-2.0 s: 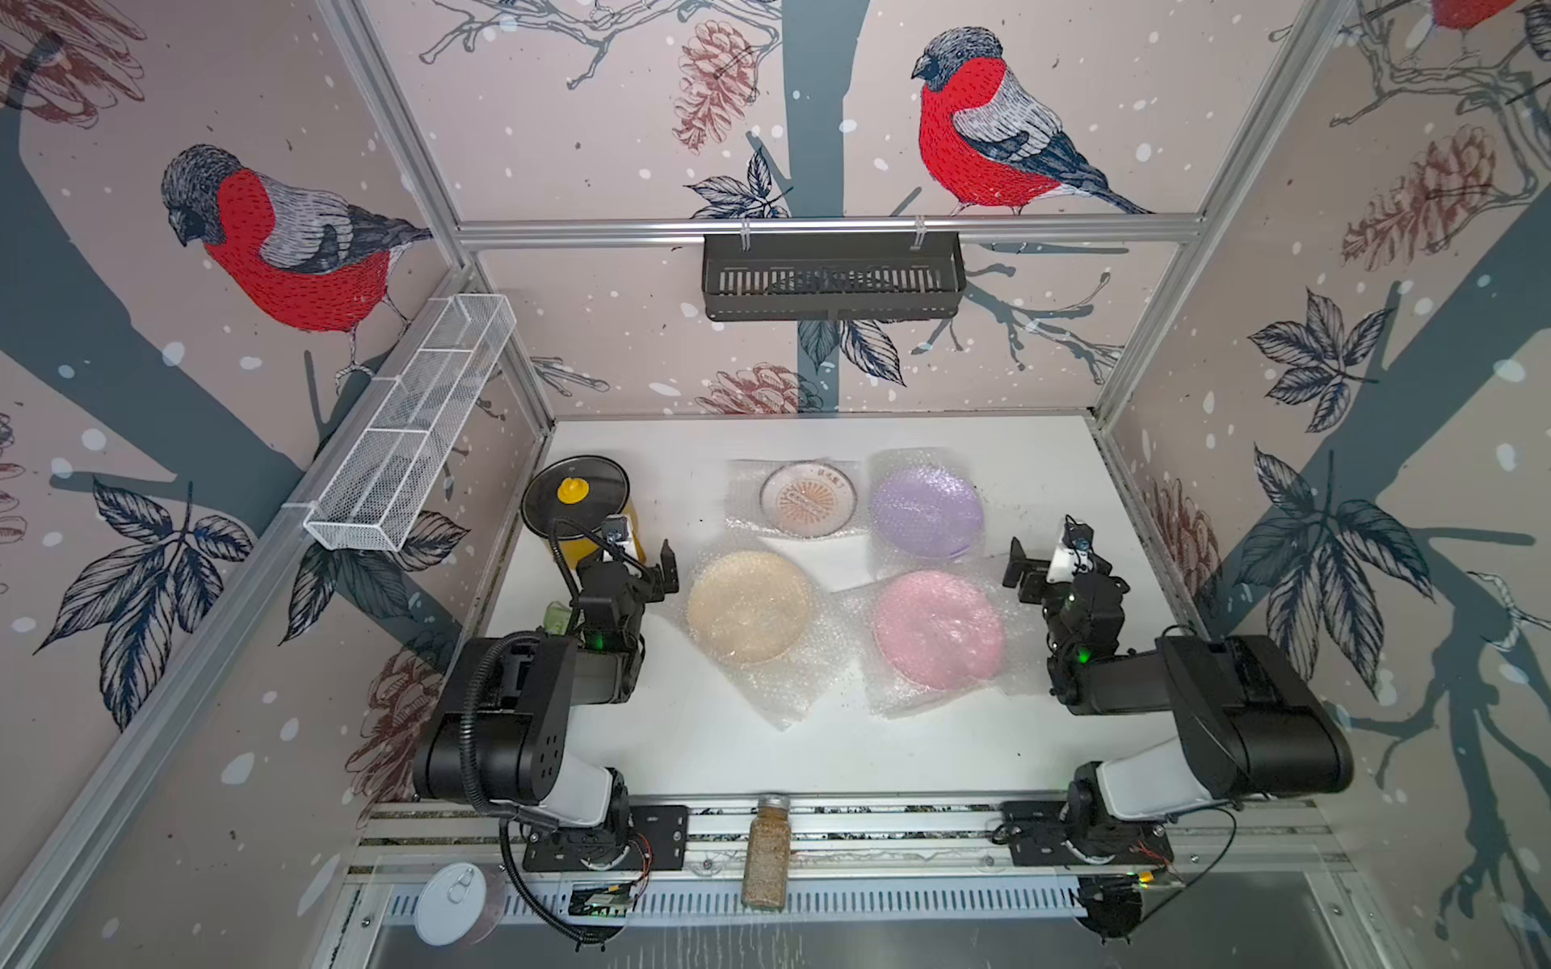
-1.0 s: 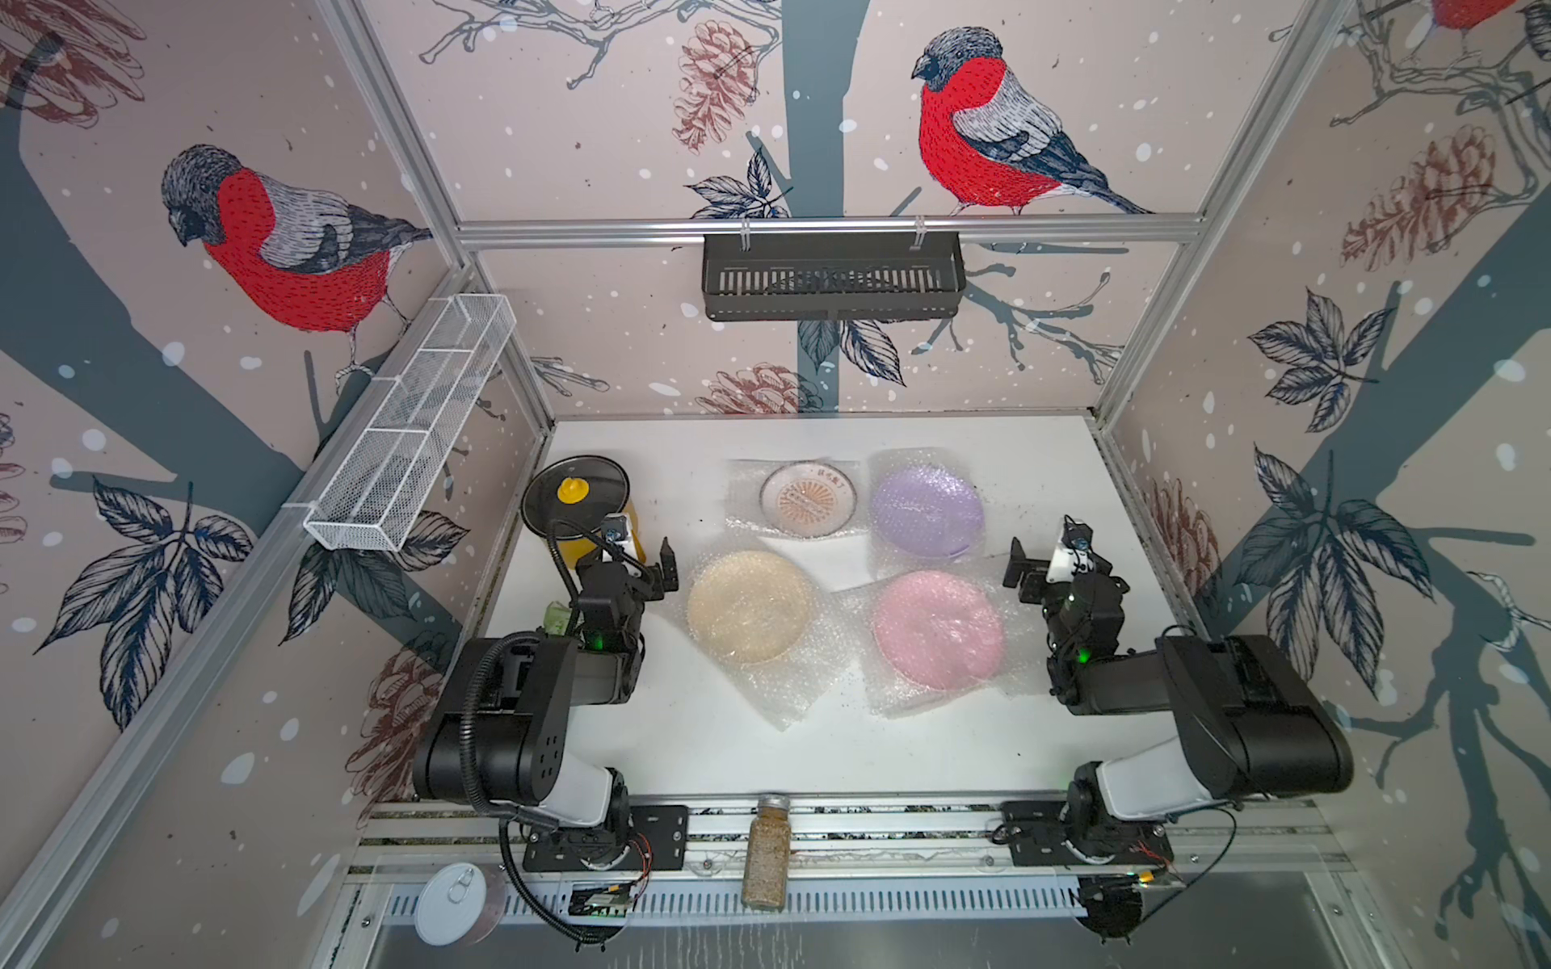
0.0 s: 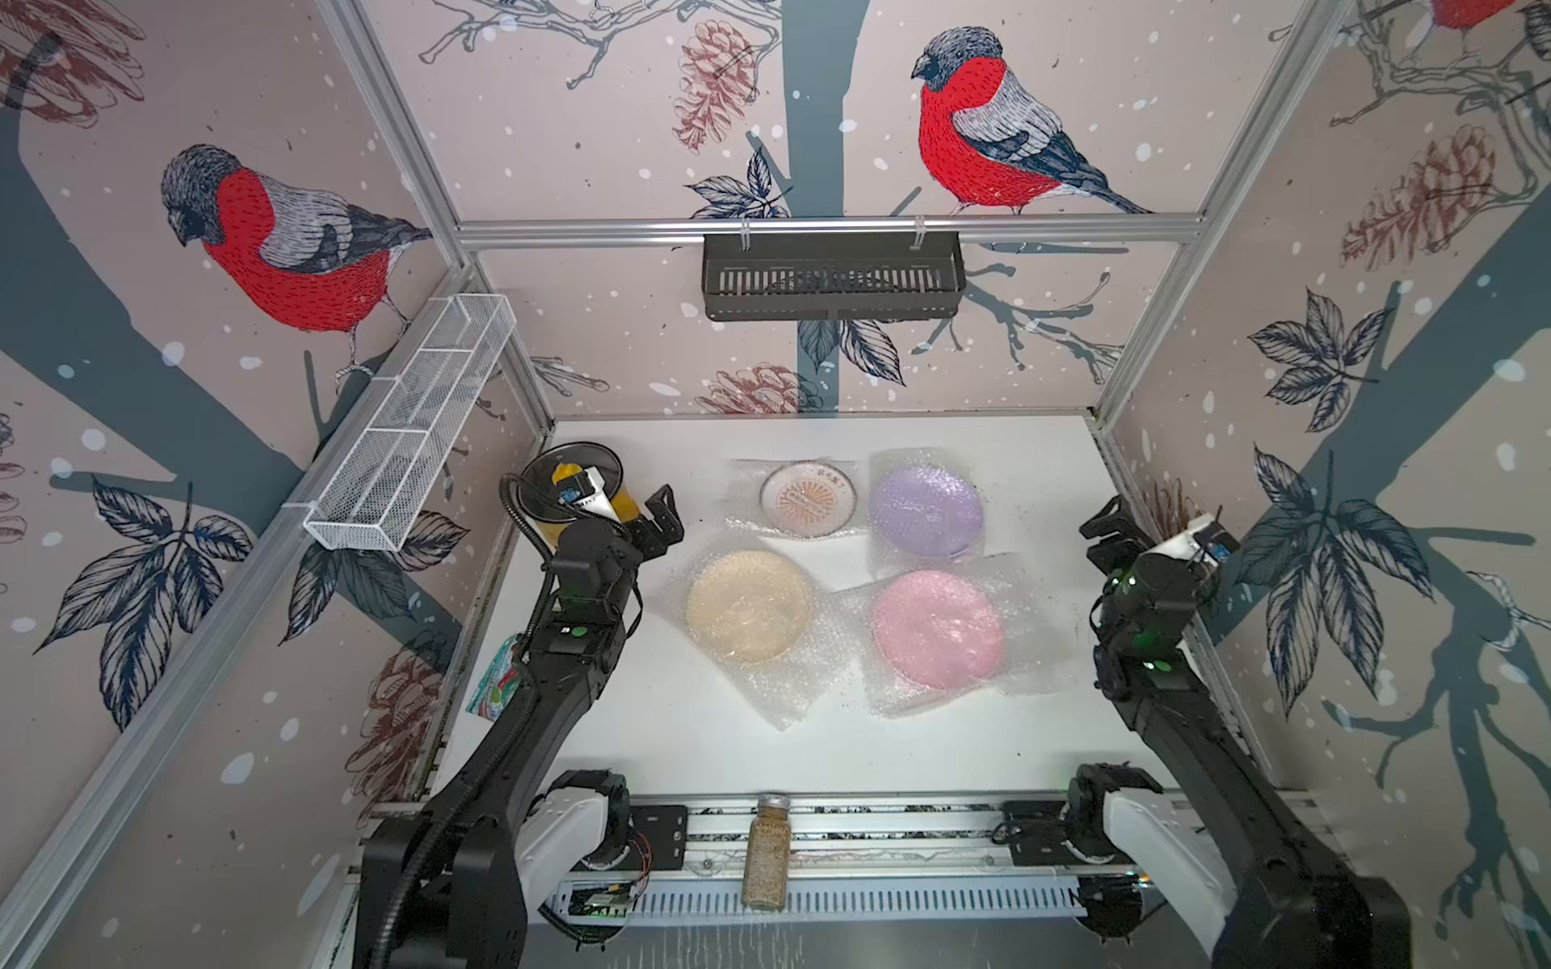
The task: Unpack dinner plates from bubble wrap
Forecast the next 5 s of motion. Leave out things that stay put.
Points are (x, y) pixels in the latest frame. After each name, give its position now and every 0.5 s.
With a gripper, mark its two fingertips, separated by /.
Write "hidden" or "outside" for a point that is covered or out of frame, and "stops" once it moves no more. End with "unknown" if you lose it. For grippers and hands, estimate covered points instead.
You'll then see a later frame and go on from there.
pink plate: (938, 627) (938, 627) (938, 627) (938, 627) (940, 625) (942, 625) (943, 625) (945, 659) (916, 666) (900, 660) (897, 659)
clear bubble wrap sheet: (948, 632) (948, 632) (948, 632) (948, 630) (952, 627) (952, 627) (952, 627) (946, 659) (918, 670) (900, 667) (897, 666)
cream plate in bubble wrap: (751, 610) (751, 610) (751, 610) (751, 610) (751, 610) (754, 610) (756, 610) (747, 617) (737, 615) (701, 597) (681, 590)
robot's left gripper: (614, 509)/(667, 488) (684, 536)/(723, 528) (828, 664)/(867, 689) (863, 665)/(905, 693) (870, 651)/(913, 680) (872, 593)/(919, 614) (886, 583)/(908, 592) (888, 633)/(891, 633) (839, 646)/(857, 645) (782, 628)/(812, 620) (791, 612)/(828, 610)
robot's right gripper: (1118, 499)/(1163, 544) (1057, 539)/(1099, 577) (990, 643)/(1017, 667) (994, 652)/(1013, 667) (1014, 559)/(1036, 581) (1011, 611)/(1042, 637) (988, 644)/(1007, 661) (994, 631)/(1009, 643) (951, 628)/(969, 638) (927, 597)/(952, 608) (943, 581)/(986, 598)

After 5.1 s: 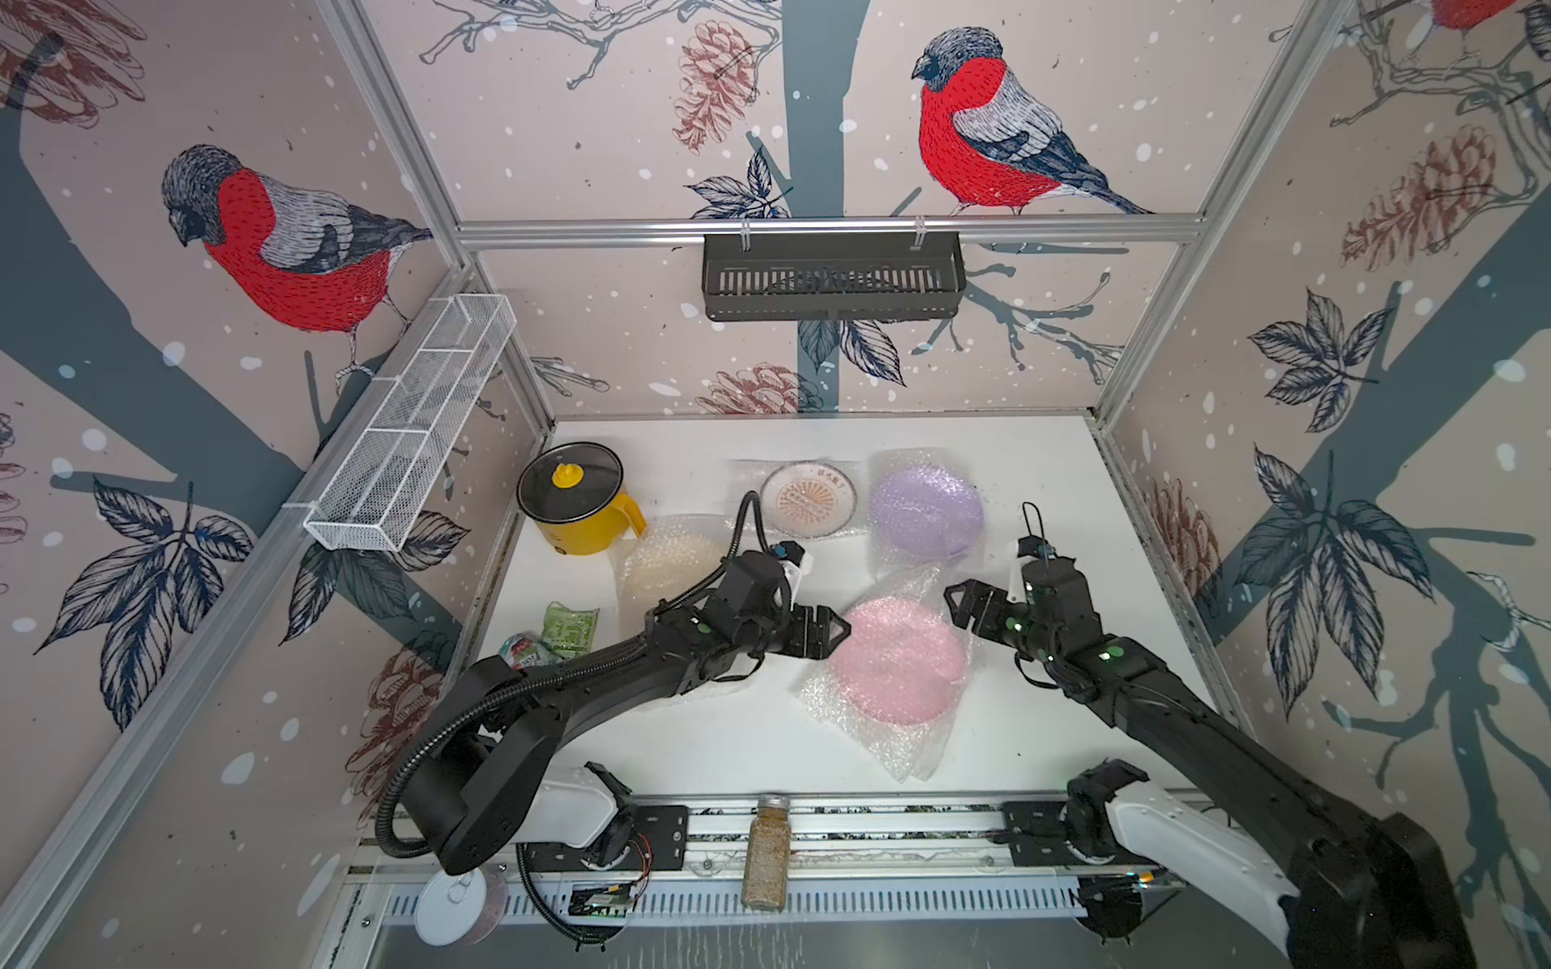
pink plate: (897, 659) (882, 649) (867, 640) (857, 632) (865, 634) stops
clear bubble wrap sheet: (897, 666) (884, 655) (871, 644) (862, 634) (868, 633) stops
robot's left gripper: (810, 625)/(849, 630) (814, 663)/(856, 677) (788, 648)/(833, 654) (815, 652)/(855, 665) (874, 657)/(889, 661) (874, 673)/(887, 677) stops
robot's right gripper: (946, 593)/(989, 608) (933, 683)/(966, 692) (885, 630)/(918, 635) (908, 646)/(949, 647) (915, 657)/(939, 657) (921, 648)/(948, 648) (922, 651)/(950, 651) (928, 646)/(944, 647) (940, 643)/(953, 644) (920, 634)/(946, 633) (934, 602)/(960, 608)

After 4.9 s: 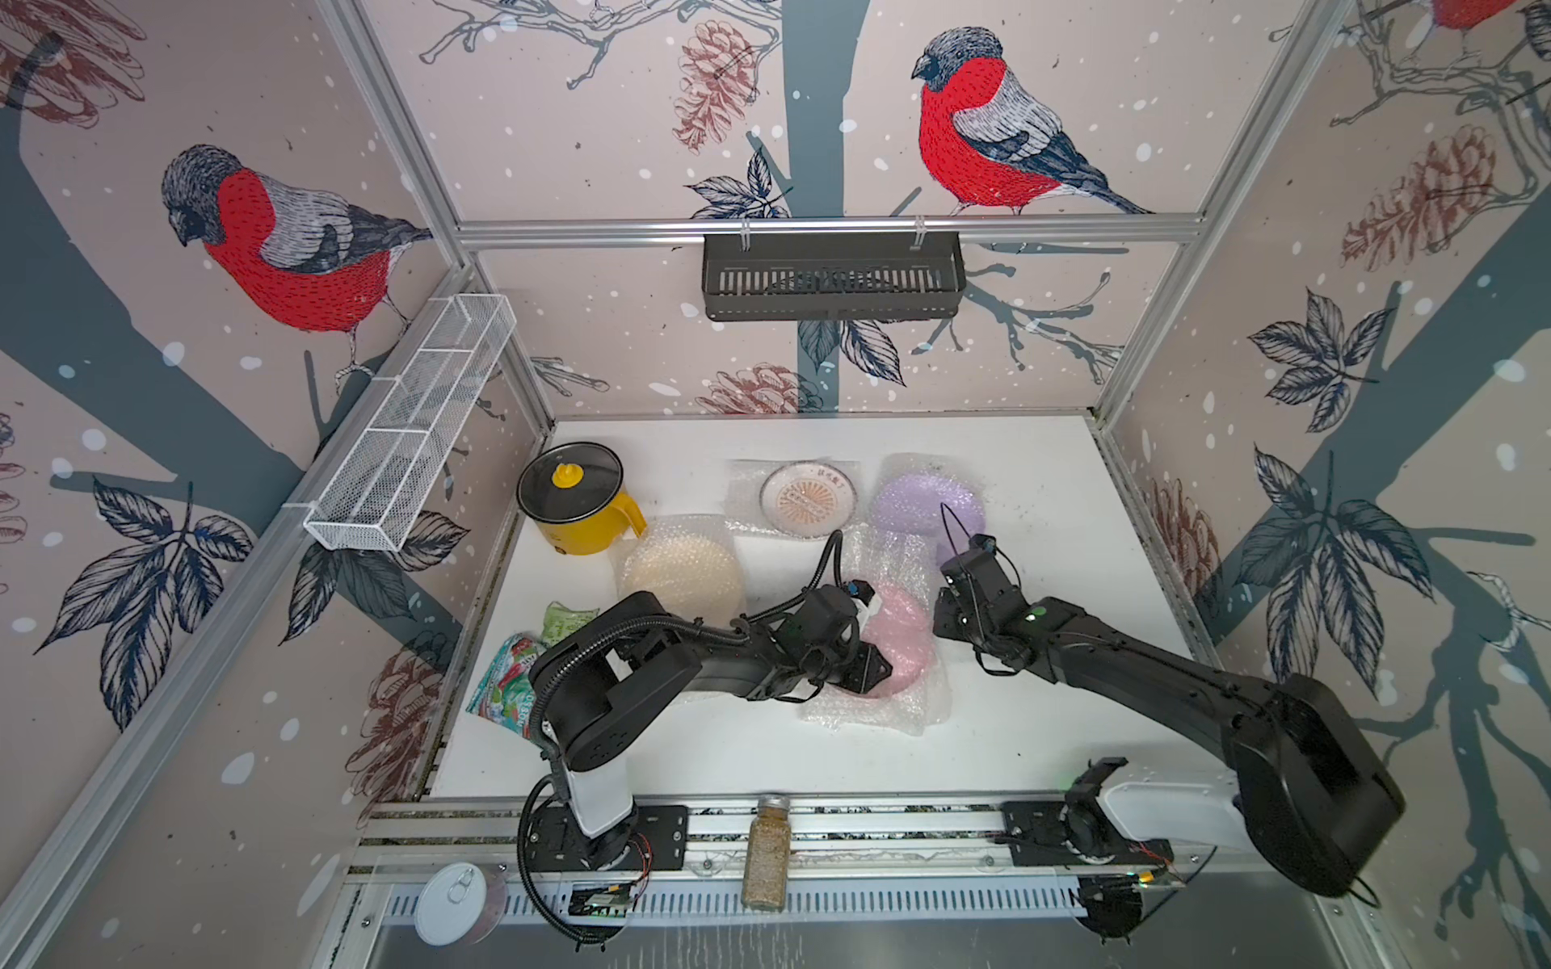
robot's left gripper: (878, 671)/(889, 674) (880, 671)/(890, 674) (884, 670)/(895, 674) (914, 634)/(926, 637) (908, 612)/(914, 613) (900, 614)/(902, 614) stops
robot's right gripper: (936, 606)/(963, 611) (931, 607)/(950, 612) (929, 619)/(939, 622) (927, 612)/(929, 613) (933, 617)/(934, 617) (937, 624)/(938, 625) (964, 632)/(966, 632) (923, 611)/(961, 619) (926, 617)/(953, 625) (932, 621)/(934, 622) (949, 628)/(950, 628)

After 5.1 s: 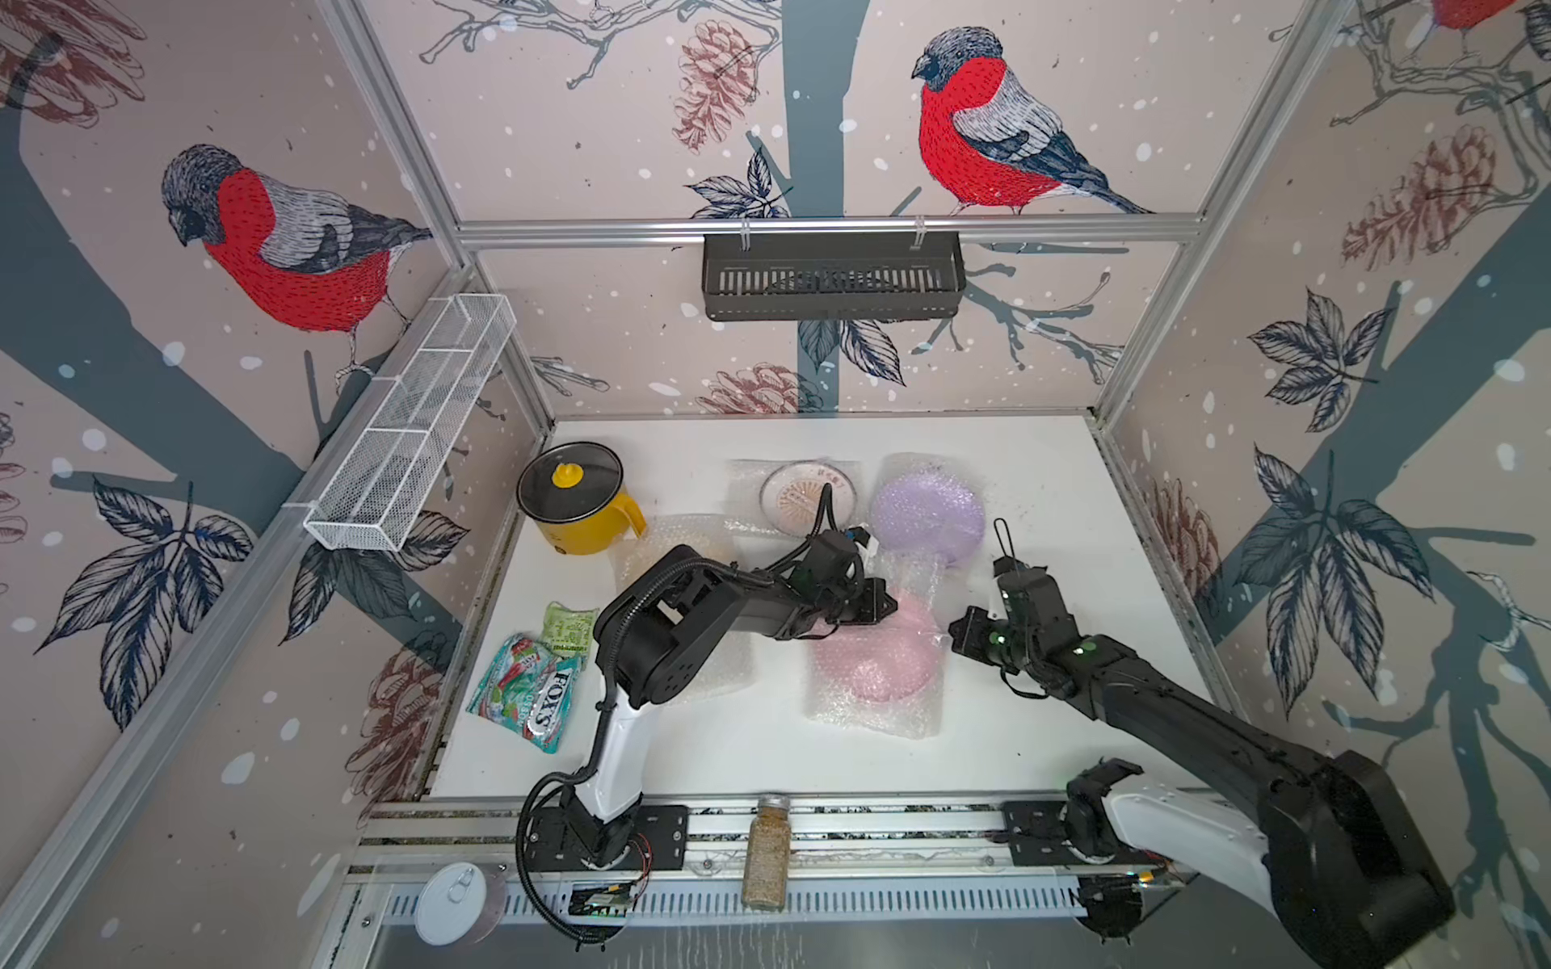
pink plate: (877, 640) (880, 635) (875, 638) (870, 642) (865, 644) (868, 644) (866, 634) (865, 623) (908, 570) (917, 555) (919, 550)
clear bubble wrap sheet: (877, 640) (885, 635) (880, 641) (875, 647) (872, 649) (872, 649) (870, 640) (868, 630) (902, 583) (908, 571) (906, 567)
robot's left gripper: (892, 608)/(893, 608) (889, 605)/(890, 605) (881, 599)/(883, 599) (888, 610)/(890, 610) (871, 596)/(898, 598) (788, 631)/(832, 639) (780, 634)/(826, 640) (772, 628)/(820, 635) (760, 639)/(801, 656) (823, 645)/(862, 672) (851, 622)/(882, 640)
robot's right gripper: (952, 628)/(952, 629) (962, 629)/(963, 630) (974, 632)/(975, 633) (955, 592)/(992, 608) (923, 620)/(959, 630) (926, 647)/(948, 653) (921, 643)/(935, 647) (924, 624)/(926, 625) (965, 579)/(968, 581) stops

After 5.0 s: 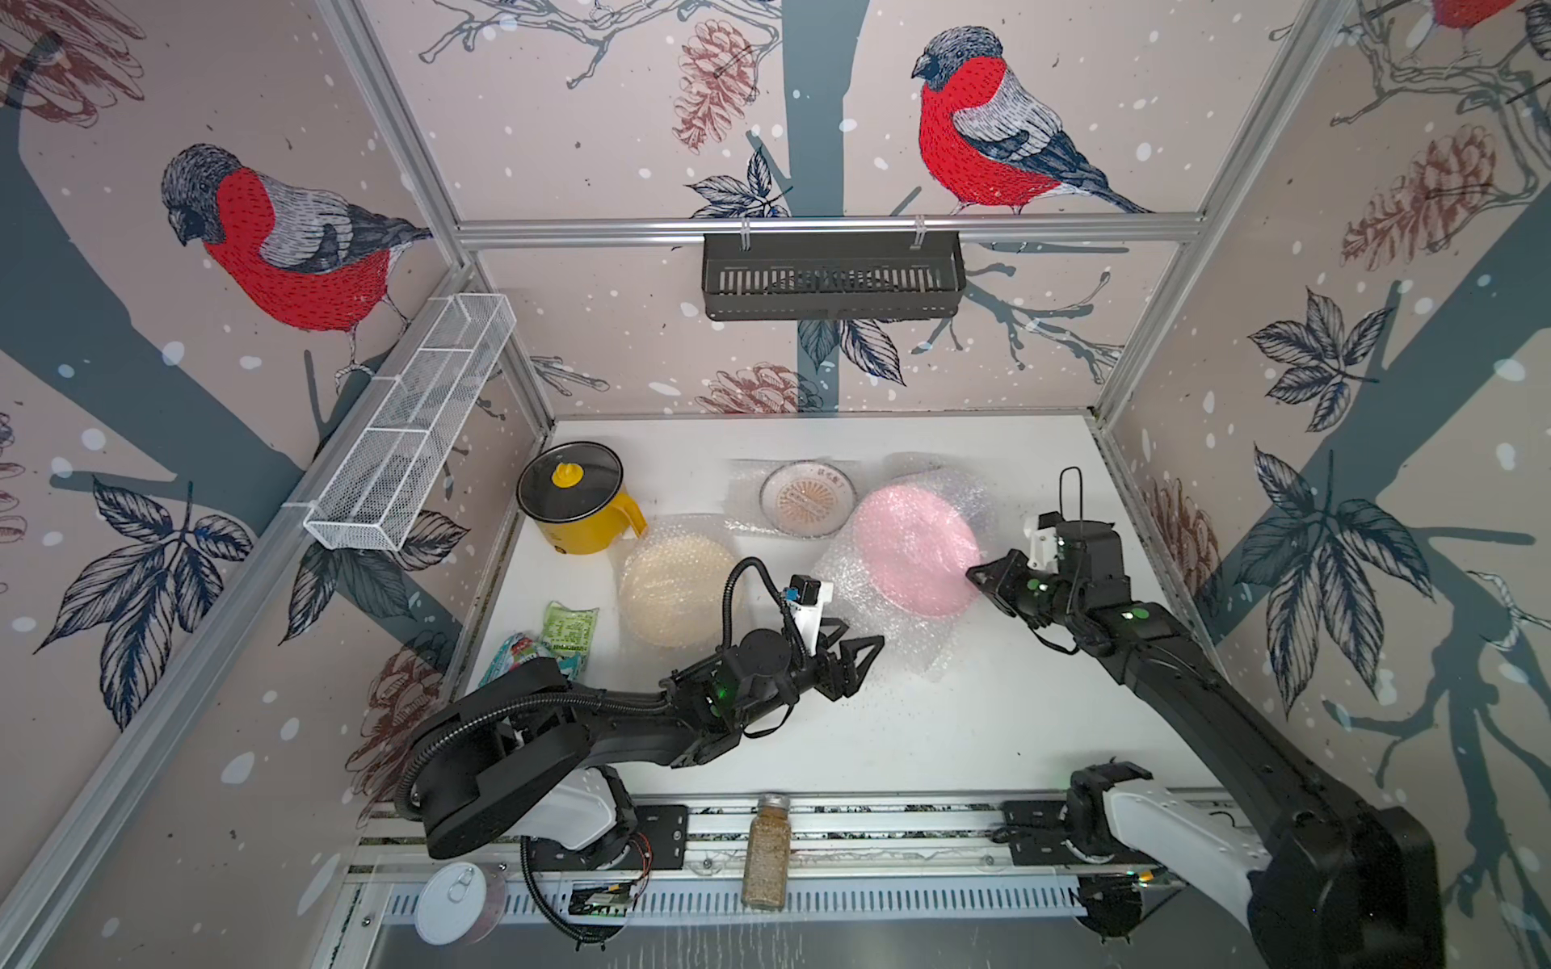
pink plate: (919, 550) (926, 545) (931, 543) (932, 541) (929, 544) (910, 558) (873, 591) (851, 627) stops
clear bubble wrap sheet: (906, 567) (911, 562) (914, 560) (914, 560) (910, 560) (886, 568) (849, 593) (838, 627) (838, 627) (841, 625) (864, 634)
robot's left gripper: (851, 622)/(882, 640) (853, 619)/(881, 632) (855, 624)/(890, 640) (872, 624)/(901, 637) (865, 608)/(867, 608) (782, 584)/(783, 584) (720, 551)/(722, 551) (756, 567)/(757, 568) (770, 584)/(772, 584) (853, 607)/(855, 608) (992, 637)/(1000, 646)
robot's right gripper: (968, 573)/(970, 575) (975, 572)/(977, 574) (980, 571)/(982, 573) (978, 572)/(980, 574) (977, 574)/(978, 576) (968, 577)/(969, 578) (929, 594)/(931, 595) (906, 619)/(908, 619) (888, 603)/(919, 607) (934, 542)/(990, 553) (1001, 530)/(1056, 554)

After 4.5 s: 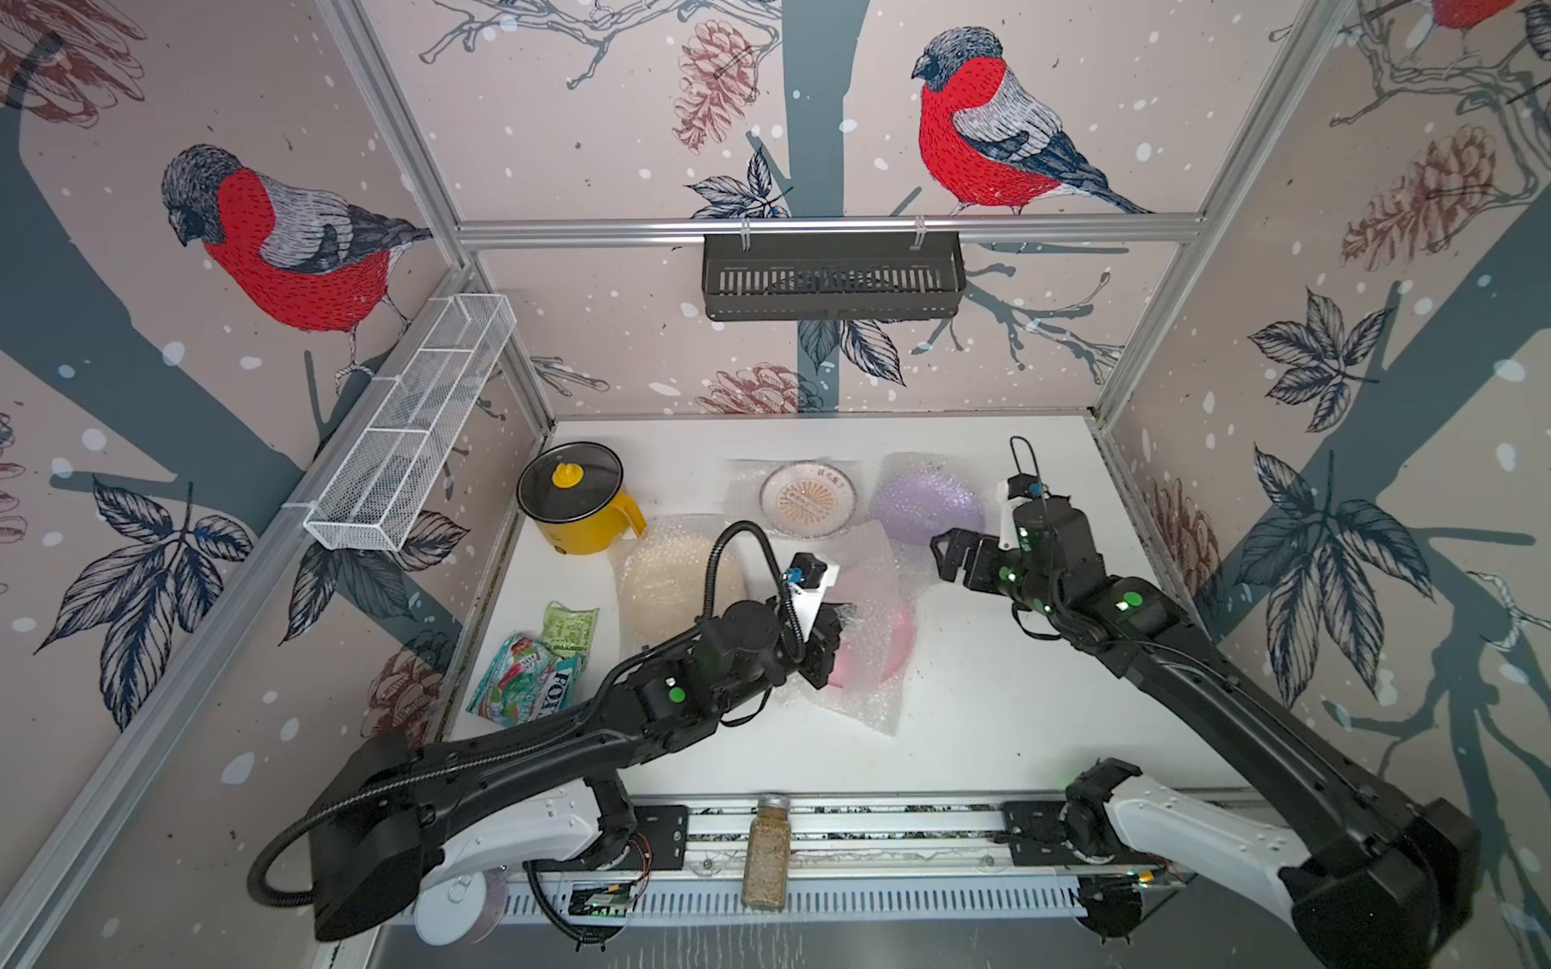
clear bubble wrap sheet: (841, 625) (864, 634) (888, 642) (906, 650) (905, 655) (903, 656) (902, 655) (916, 635) (941, 638) (955, 652) (950, 654)
robot's left gripper: (853, 607)/(855, 608) (992, 637)/(1000, 646) (972, 614)/(1019, 671) (805, 601)/(857, 632) (751, 613)/(799, 617) (733, 614)/(782, 613) (730, 610)/(781, 605) (755, 605)/(806, 602) (778, 608)/(811, 606) (792, 612)/(801, 611) (770, 627)/(773, 626)
robot's right gripper: (934, 542)/(990, 553) (1001, 530)/(1056, 554) (1012, 541)/(1065, 567) (902, 606)/(958, 603) (812, 664)/(872, 649) (844, 663)/(893, 655) (891, 638)/(896, 638) (1050, 559)/(1051, 559) (1114, 522)/(1143, 551) (997, 505)/(1052, 530) (913, 608)/(966, 615)

